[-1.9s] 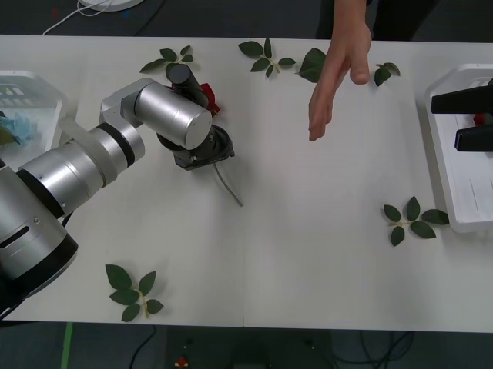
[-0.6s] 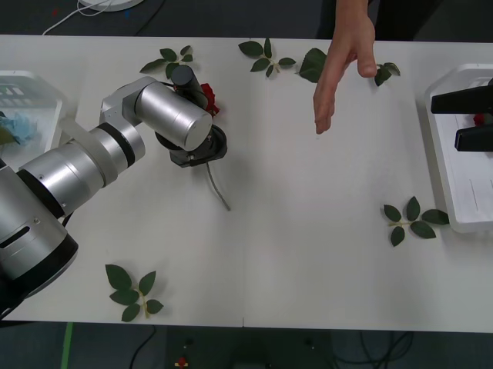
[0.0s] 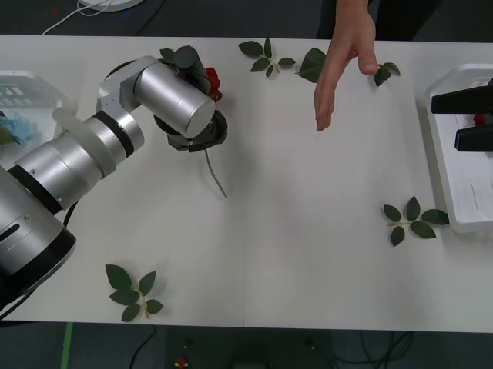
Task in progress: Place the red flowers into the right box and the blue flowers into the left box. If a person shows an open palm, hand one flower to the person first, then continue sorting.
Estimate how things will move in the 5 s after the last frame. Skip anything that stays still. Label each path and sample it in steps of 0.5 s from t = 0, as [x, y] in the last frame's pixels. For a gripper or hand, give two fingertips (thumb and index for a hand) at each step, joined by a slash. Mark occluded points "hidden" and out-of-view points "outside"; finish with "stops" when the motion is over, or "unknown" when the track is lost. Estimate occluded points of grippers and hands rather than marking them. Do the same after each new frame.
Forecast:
red rose with green stem: [206, 129] [198, 54] [220, 5] [259, 4] [195, 8] [206, 46] [276, 52] [346, 57] [369, 57] [381, 56] [387, 54]
human hand: [370, 74]/[320, 130] [372, 73]/[320, 131] [377, 77]/[324, 135] [378, 80]/[326, 137] [374, 79]/[323, 135] [370, 78]/[319, 133] [370, 79]/[319, 133] [370, 80]/[320, 133] [371, 81]/[320, 133] stops
robot's left gripper: [207, 138]/[207, 138] [197, 56]/[197, 56] outside outside outside [215, 13]/[215, 13] [322, 6]/[322, 6] [369, 31]/[369, 31] [384, 38]/[384, 38] [396, 35]/[395, 36] [398, 29]/[398, 29]
robot's right gripper: [458, 134]/[434, 104] [458, 134]/[434, 104] [458, 134]/[434, 104] [446, 150]/[423, 122] [444, 150]/[420, 123] [434, 121]/[415, 90] [427, 128]/[406, 90] [424, 103]/[403, 93] [398, 94]/[383, 89] [364, 104]/[358, 101] [361, 100]/[361, 100]

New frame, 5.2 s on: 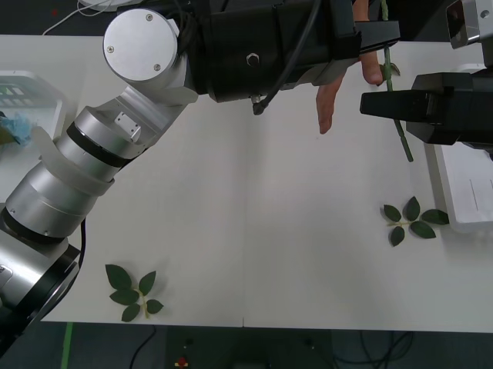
red rose with green stem: [387, 52] [390, 52] [392, 46] [411, 33] [430, 20] [441, 7] hidden hidden hidden hidden hidden
human hand: [375, 84]/[322, 133] [374, 85]/[323, 134] [374, 85]/[323, 134] [379, 86]/[331, 133] [383, 86]/[340, 132] [391, 82]/[366, 121] [409, 34]/[411, 65] [409, 17]/[420, 41] [407, 15]/[418, 38] [401, 12]/[406, 35] outside
robot's left gripper: [399, 27]/[399, 27] [415, 9]/[386, 36] outside/[383, 39] stops
robot's right gripper: [361, 99]/[361, 99] [361, 99]/[361, 99] [364, 94]/[364, 93] [397, 67]/[398, 66] [427, 52]/[427, 52] [414, 22]/[414, 21] outside outside outside outside outside

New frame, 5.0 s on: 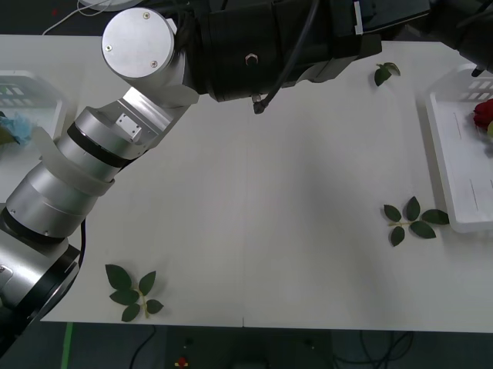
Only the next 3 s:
robot's left gripper: outside/[385, 37] [296, 20]/[269, 15] [135, 61]/[135, 31] [132, 110]/[133, 71] [145, 131]/[142, 92] stops
robot's right gripper: outside [377, 1]/outside [413, 46]/[418, 29] [426, 80]/[413, 60] [415, 110]/[399, 87] [415, 110]/[399, 86] [417, 106]/[401, 82]

